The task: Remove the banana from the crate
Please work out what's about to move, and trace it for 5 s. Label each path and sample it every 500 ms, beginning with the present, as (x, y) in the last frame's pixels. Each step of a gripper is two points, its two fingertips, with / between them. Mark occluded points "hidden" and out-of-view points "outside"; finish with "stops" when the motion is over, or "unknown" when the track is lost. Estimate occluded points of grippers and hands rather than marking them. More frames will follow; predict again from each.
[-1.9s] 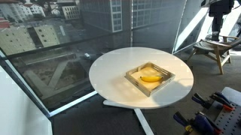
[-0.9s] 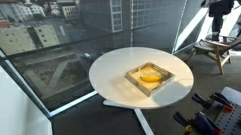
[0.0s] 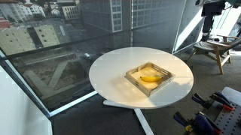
gripper: (206, 40)/(204, 42) (194, 38)/(191, 40) (188, 38)/(185, 41) (188, 38)/(184, 40) (187, 38)/(184, 41) (182, 32)/(178, 35) (176, 32)/(172, 35) (173, 36)/(170, 39) (171, 40)/(170, 43) (170, 43)/(172, 46) (167, 45)/(171, 49)

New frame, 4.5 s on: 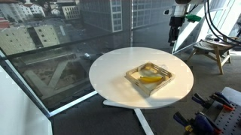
gripper: (170, 43)/(172, 46) (167, 46)/(171, 49) (167, 50)/(171, 53) (161, 49)/(165, 54) (159, 53)/(161, 58) (158, 58)/(161, 63) (158, 58)/(161, 63) (158, 58)/(161, 63) (156, 60)/(159, 65) (154, 62)/(157, 68) (153, 64)/(156, 69)

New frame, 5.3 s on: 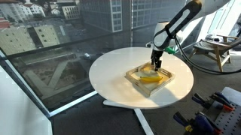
gripper: (153, 65)/(156, 70) (152, 66)/(156, 72) (152, 68)/(156, 73) (152, 69)/(156, 75) (153, 71)/(157, 76) (152, 71)/(156, 77) (151, 72)/(154, 78) (151, 72)/(155, 78) stops

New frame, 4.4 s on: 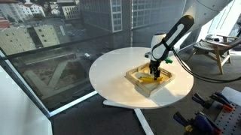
yellow banana: (151, 80) (151, 79) (151, 79) (150, 79) (150, 76) (149, 74) (149, 71) (150, 69) (151, 66) (154, 64) (159, 61)
gripper: (151, 73)/(155, 79) (151, 73)/(155, 79) (152, 74)/(155, 80) (152, 77)/(154, 79) (152, 76)/(154, 79) (151, 73)/(152, 76) (150, 70)/(152, 72) (152, 67)/(153, 70) (152, 65)/(153, 68) (155, 63)/(155, 65) (160, 60)/(160, 62)

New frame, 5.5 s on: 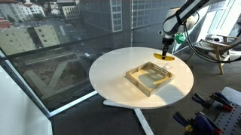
yellow banana: (164, 57) (168, 56) (170, 57) (171, 59) (171, 60) (171, 60) (170, 62) (168, 64) (166, 67) (163, 68) (162, 69)
gripper: (165, 57)/(164, 59) (169, 55)/(167, 57) (172, 55)/(170, 57) (173, 58)/(171, 60) (172, 60)/(170, 61) (172, 59)/(170, 61) (171, 61)/(170, 62) (171, 62)/(169, 63) (171, 61)/(169, 64) (172, 59)/(168, 63) (171, 59)/(167, 62)

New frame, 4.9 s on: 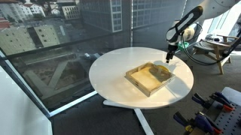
gripper: (171, 59)/(168, 63) (170, 56)/(166, 60) (168, 52)/(165, 56) (168, 50)/(164, 53) (171, 48)/(166, 51) (171, 49)/(165, 52) (170, 49)/(163, 52) (166, 49)/(160, 52) (163, 49)/(157, 52) (160, 49)/(154, 52) (160, 49)/(154, 53)

